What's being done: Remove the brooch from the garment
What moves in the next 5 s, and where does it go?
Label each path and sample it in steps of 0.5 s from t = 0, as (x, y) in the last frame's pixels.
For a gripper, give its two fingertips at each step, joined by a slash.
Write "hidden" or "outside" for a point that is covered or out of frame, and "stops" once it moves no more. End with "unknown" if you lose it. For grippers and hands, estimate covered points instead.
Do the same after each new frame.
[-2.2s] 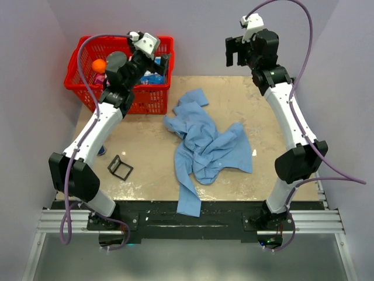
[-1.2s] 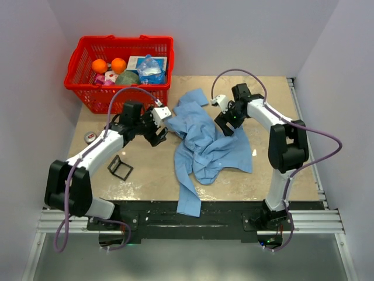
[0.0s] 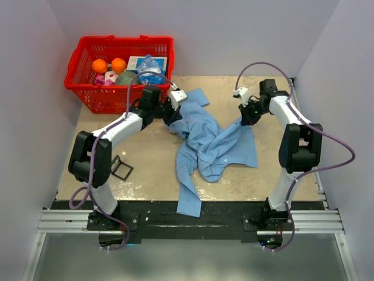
blue button-up shirt: (209, 147) (223, 141) (230, 139) (227, 123) (220, 99) (220, 128) (218, 145) (219, 150) stops
robot's left gripper: (182, 117)/(182, 117) (178, 109)/(184, 118) (188, 114)/(195, 123) (196, 99)/(196, 99) (168, 41)/(168, 41) (167, 109)/(167, 109) (149, 141)/(150, 153) (158, 130)/(161, 141) (155, 150)/(155, 163) (163, 168)/(164, 176) (161, 169)/(165, 174)
robot's right gripper: (243, 124)/(243, 124) (287, 120)/(287, 120) (282, 117)/(282, 117) (287, 98)/(287, 98) (304, 69)/(305, 69) (296, 107)/(296, 107) (278, 165)/(288, 151) (272, 138)/(283, 130) (271, 151)/(281, 143) (271, 155)/(280, 147) (273, 156)/(282, 147)

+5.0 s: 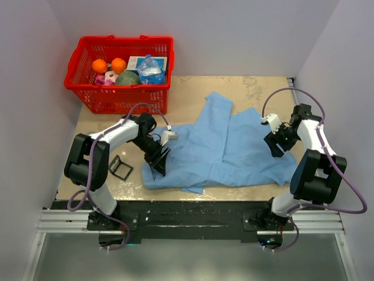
blue button-up shirt: (219, 150) (219, 150) (219, 150) (218, 149) (217, 144) (217, 124) (229, 94) (215, 81) (226, 71) (232, 57) (224, 74)
round dark brooch: hidden hidden hidden hidden hidden hidden hidden (173, 109) (169, 112) (177, 88) (169, 103)
robot's left gripper: (162, 170)/(165, 175) (163, 171)/(166, 175) (165, 173)/(165, 173) (166, 163)/(166, 163) (166, 158)/(166, 158) (170, 87)/(170, 87) (169, 43)/(169, 43) (127, 17)/(127, 17) outside outside (84, 1)/(84, 1)
robot's right gripper: (273, 156)/(282, 147) (290, 171)/(297, 160) (290, 184)/(291, 170) (283, 190)/(283, 178) (284, 178)/(284, 176) (314, 108)/(314, 108) (341, 56)/(341, 56) (359, 44)/(359, 44) outside outside outside

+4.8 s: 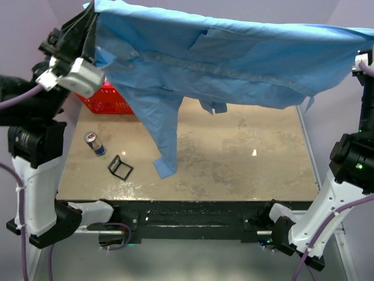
blue button-up shirt: (222, 66) (229, 92) (229, 140) (228, 141) (228, 135) (229, 136) (229, 136) stops
round dark brooch: (167, 89) (174, 132) (190, 158) (202, 151) (205, 143) (205, 143) (205, 143) (206, 148) (207, 148) (207, 148) hidden
robot's left gripper: outside outside (178, 95)/(178, 95) (185, 90)/(185, 90) (183, 78)/(189, 89) (181, 107)/(183, 113) (181, 151)/(181, 153) (181, 165)/(181, 166) (194, 128)/(197, 138) (179, 125)/(184, 129) (176, 132)/(182, 135)
robot's right gripper: outside outside (302, 124)/(302, 124) (293, 97)/(293, 97) (286, 88)/(294, 86) (275, 99)/(279, 96) (264, 128)/(266, 127) (262, 127)/(263, 126) (255, 108)/(260, 105) (210, 141)/(217, 130) (202, 152)/(206, 139)

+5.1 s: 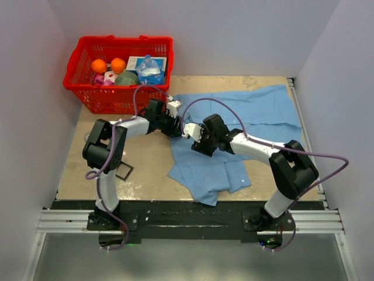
robot's left gripper: (176, 132)/(182, 135) (176, 132)/(182, 135) (176, 132)/(182, 135) (177, 132)/(182, 135) (183, 132)/(187, 136) (185, 133)/(189, 136) (185, 133)/(189, 136) (194, 133)/(197, 136) (187, 136)/(191, 137) (177, 133)/(182, 134) (177, 133)/(182, 133)
robot's right gripper: (203, 150)/(207, 137) (201, 152)/(204, 139) (207, 151)/(209, 140) (206, 145)/(208, 139) (208, 140)/(209, 138) (208, 142)/(209, 140) (207, 141)/(207, 141) (209, 137)/(209, 137) (204, 141)/(208, 136) (203, 141)/(205, 135) (204, 145)/(204, 141)

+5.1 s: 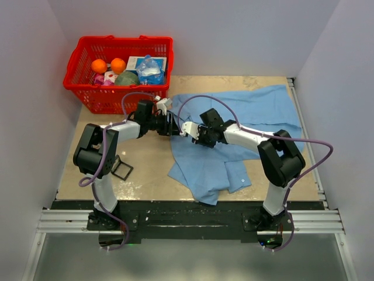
round dark brooch: hidden hidden hidden hidden (198, 133) (198, 135) (200, 138) (204, 140) (204, 139) (199, 136) (199, 138)
robot's left gripper: (177, 133)/(182, 133) (178, 132)/(183, 132) (184, 132)/(188, 133) (190, 137)/(194, 139) (191, 136)/(195, 139) (195, 130)/(196, 135) (196, 131)/(196, 135) (198, 143)/(200, 147) (200, 144)/(202, 147) (190, 130)/(194, 134) (193, 133)/(197, 138)
robot's right gripper: (204, 144)/(205, 141) (205, 138)/(205, 138) (200, 135)/(200, 135) (201, 130)/(202, 129) (199, 131)/(199, 131) (198, 134)/(198, 133) (198, 135)/(198, 135) (207, 139)/(207, 139) (205, 138)/(205, 138) (199, 135)/(199, 135) (198, 137)/(198, 137)

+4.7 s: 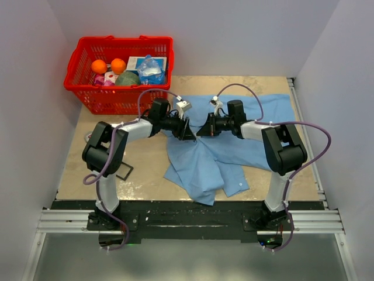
round dark brooch: (198, 137) (199, 139) (199, 140) (199, 140) (200, 140) (203, 137) (203, 138) (204, 135) (205, 131) stops
robot's left gripper: (192, 133)/(195, 138) (194, 133)/(197, 138) (196, 136)/(198, 140) (198, 138)/(198, 140) (199, 140)/(200, 141) (201, 136)/(202, 137) (200, 137)/(201, 139) (202, 139)/(203, 142) (201, 138)/(202, 142) (202, 133)/(203, 136) (204, 130)/(205, 133)
robot's right gripper: (197, 134)/(198, 134) (199, 138)/(199, 138) (198, 138)/(198, 138) (198, 137)/(198, 137) (199, 138)/(200, 138) (201, 135)/(201, 135) (200, 135)/(200, 135) (202, 134)/(202, 134) (205, 128)/(205, 128) stops

